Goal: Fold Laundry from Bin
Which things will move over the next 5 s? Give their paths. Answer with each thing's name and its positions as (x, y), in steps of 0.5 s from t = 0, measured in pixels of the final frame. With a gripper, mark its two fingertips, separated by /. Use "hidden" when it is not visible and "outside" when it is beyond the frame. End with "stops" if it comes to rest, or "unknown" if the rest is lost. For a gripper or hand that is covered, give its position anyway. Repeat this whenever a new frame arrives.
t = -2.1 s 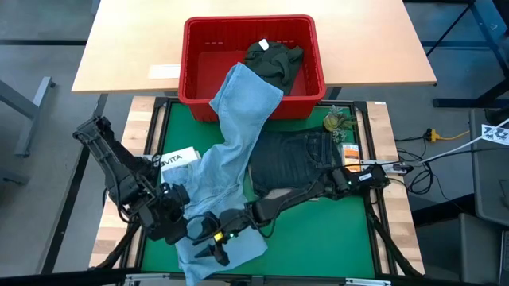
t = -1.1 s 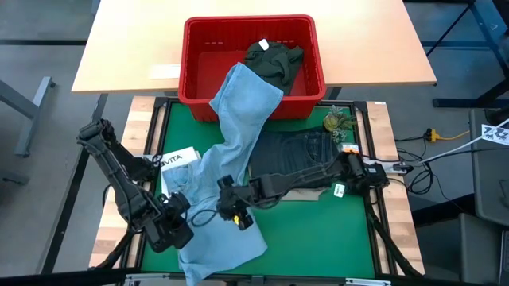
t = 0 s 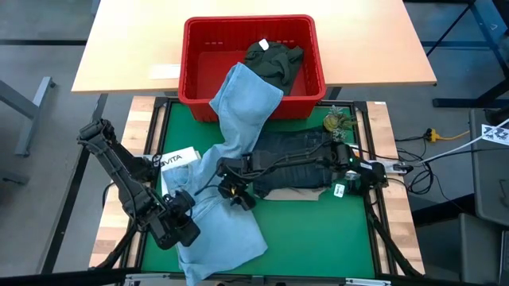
left gripper: (184, 218)/(190, 226) (184, 219)/(190, 227) (183, 217)/(190, 225) (183, 215)/(189, 223) (183, 213)/(188, 221) (185, 213)/(190, 221) (185, 218)/(191, 226) (185, 211)/(191, 218) (186, 206)/(192, 214) (189, 211)/(196, 220) (189, 217)/(195, 226)
right gripper: (225, 191)/(231, 205) (228, 194)/(235, 203) (231, 192)/(236, 200) (234, 190)/(238, 196) (236, 188)/(239, 193) (236, 183)/(239, 188) (236, 183)/(239, 188) (231, 176)/(235, 184) (227, 181)/(230, 191) (220, 183)/(223, 193) (221, 182)/(224, 192)

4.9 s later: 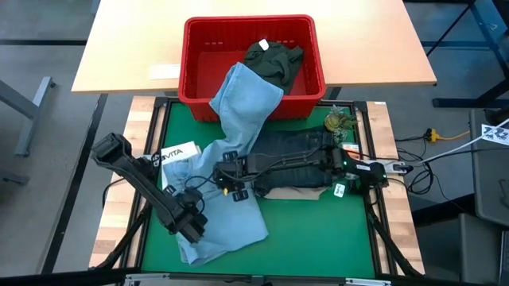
left gripper: (189, 218)/(196, 227) (187, 211)/(194, 220) (184, 237)/(193, 245) (180, 251)/(189, 257) (181, 254)/(189, 261) (183, 257)/(190, 264) (183, 261)/(189, 266) (185, 263)/(189, 267) (189, 255)/(194, 261) (194, 238)/(200, 245) (195, 229)/(201, 237)
right gripper: (220, 180)/(223, 189) (225, 192)/(229, 202) (233, 214)/(237, 223) (239, 219)/(243, 228) (244, 225)/(248, 234) (250, 235)/(256, 243) (254, 236)/(259, 242) (257, 235)/(261, 240) (254, 222)/(258, 228) (245, 195)/(249, 201) (240, 181)/(244, 187)

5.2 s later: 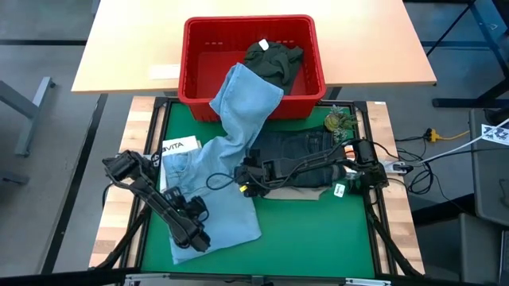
light blue jeans: (220, 172) (220, 172) (220, 172) (220, 172) (220, 172) (220, 172) (220, 172) (220, 172) (218, 178) (216, 185) (214, 192)
left gripper: (194, 228)/(200, 236) (190, 216)/(195, 224) (199, 190)/(195, 199) (228, 158)/(226, 171) (242, 130)/(244, 144) (237, 96)/(244, 110) (225, 75)/(235, 87) (227, 74)/(234, 83) (228, 102)/(232, 109) (229, 136)/(230, 141) (230, 171)/(228, 174)
right gripper: (239, 179)/(243, 185) (242, 174)/(246, 183) (257, 160)/(260, 170) (275, 156)/(278, 167) (279, 156)/(282, 167) (279, 156)/(282, 167) (280, 157)/(284, 167) (281, 157)/(284, 168) (284, 154)/(287, 165) (289, 150)/(292, 162) (293, 146)/(296, 159)

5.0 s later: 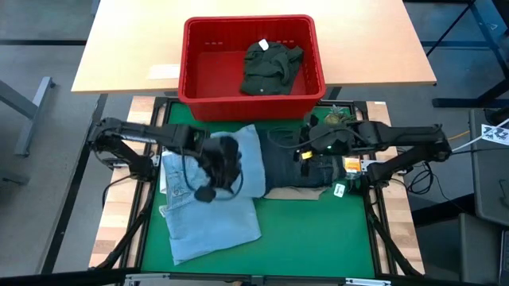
light blue jeans: (214, 192) (213, 198) (213, 199) (213, 199) (213, 199) (213, 199) (213, 199) (212, 199) (217, 194) (224, 188) (228, 183)
left gripper: (230, 171)/(228, 174) (224, 206)/(223, 209) (222, 212)/(219, 217) (222, 214)/(218, 219) (222, 214)/(218, 219) (222, 214)/(218, 219) (222, 214)/(218, 219) (226, 210)/(220, 219) (237, 197)/(232, 209) (251, 168)/(248, 183) (263, 136)/(261, 150)
right gripper: (293, 146)/(296, 159) (266, 141)/(269, 154) (249, 143)/(252, 156) (247, 139)/(251, 153) (248, 142)/(252, 154) (251, 149)/(256, 158) (252, 151)/(255, 156) (254, 147)/(256, 150) (278, 133)/(279, 137) (313, 120)/(313, 124) (337, 112)/(338, 116)

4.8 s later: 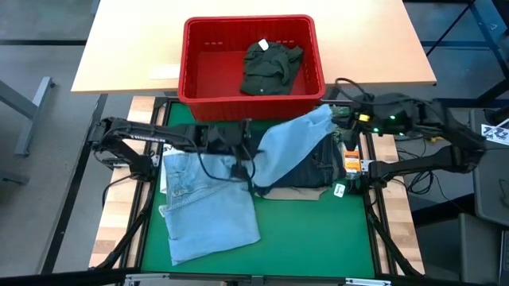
left gripper: (260, 143)/(258, 158) (267, 125)/(264, 137) (269, 121)/(267, 131) (270, 117)/(269, 125) (272, 114)/(272, 118) (270, 134)/(270, 138) (262, 164)/(261, 169) (274, 168)/(270, 183) (276, 164)/(273, 181) (281, 165)/(278, 176) (285, 166)/(284, 172)
right gripper: (332, 116)/(332, 120) (346, 105)/(347, 109) (351, 109)/(352, 113) (357, 112)/(357, 116) (362, 116)/(363, 120) (362, 116)/(363, 120) (362, 116)/(363, 120) (362, 116)/(363, 120) (362, 116)/(363, 120) (365, 110)/(366, 113) (368, 104)/(369, 107)

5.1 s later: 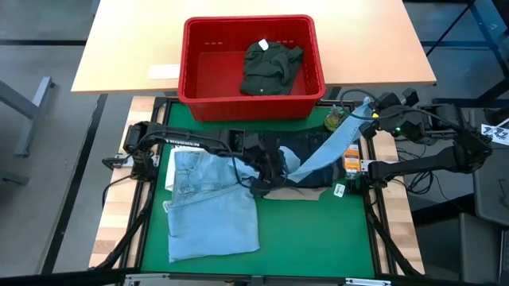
light blue jeans: (226, 191) (227, 189) (231, 185) (236, 179) stops
left gripper: (286, 166)/(285, 171) (282, 151)/(279, 164) (261, 142)/(259, 156) (248, 154)/(245, 168) (229, 160)/(227, 165) (227, 154)/(226, 164) (211, 139)/(210, 152) (207, 143)/(206, 152) (204, 147)/(203, 152) (209, 139)/(209, 147) (216, 129)/(217, 141)
right gripper: (368, 102)/(370, 106) (374, 96)/(376, 99) (385, 87)/(387, 90) (402, 76)/(406, 79) (404, 75)/(407, 78) (401, 76)/(404, 79) (398, 78)/(402, 80) (398, 78)/(402, 80) (398, 78)/(402, 80) (400, 76)/(403, 78) (402, 74)/(405, 76)

